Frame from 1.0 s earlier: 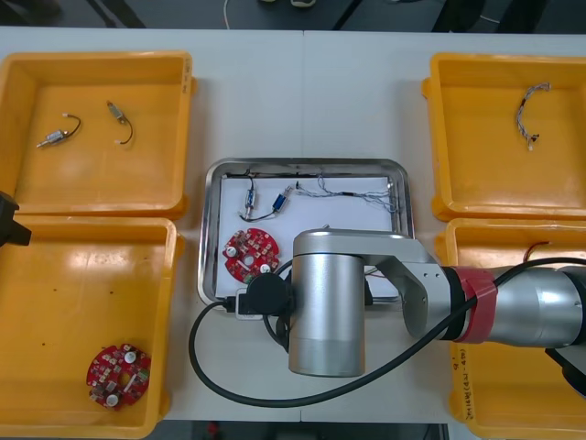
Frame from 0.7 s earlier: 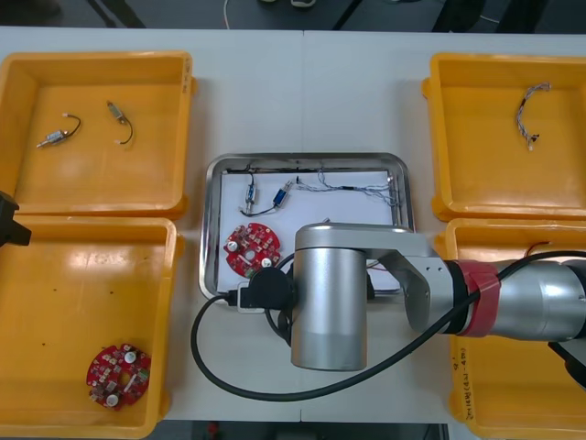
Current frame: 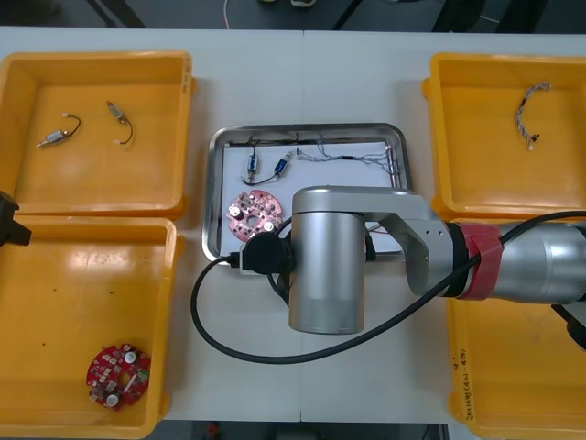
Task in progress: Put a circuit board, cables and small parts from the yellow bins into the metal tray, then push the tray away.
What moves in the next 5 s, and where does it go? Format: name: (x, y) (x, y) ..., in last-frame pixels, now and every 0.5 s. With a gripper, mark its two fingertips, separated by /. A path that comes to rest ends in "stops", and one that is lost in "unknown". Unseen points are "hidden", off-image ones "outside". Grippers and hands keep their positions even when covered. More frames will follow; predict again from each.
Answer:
metal tray: (308, 193) (313, 169) (311, 146) (309, 124) (311, 110) (314, 104) (315, 99) (317, 94) stops
right gripper: (316, 256)/(316, 267) (314, 226)/(314, 237) (313, 201)/(313, 212) (317, 179)/(316, 190) (320, 162)/(319, 173) (322, 155)/(321, 166) (323, 151)/(322, 162) (325, 147)/(323, 158) (325, 147)/(323, 158) (322, 149)/(320, 161) (310, 151)/(309, 163)

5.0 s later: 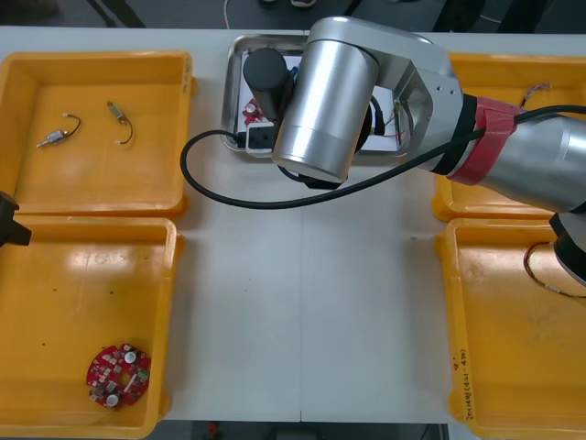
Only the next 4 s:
right gripper: (310, 151)/(309, 163) (335, 153)/(335, 165) (383, 145)/(387, 158) (470, 144)/(476, 155) (536, 170)/(539, 183) outside outside outside outside

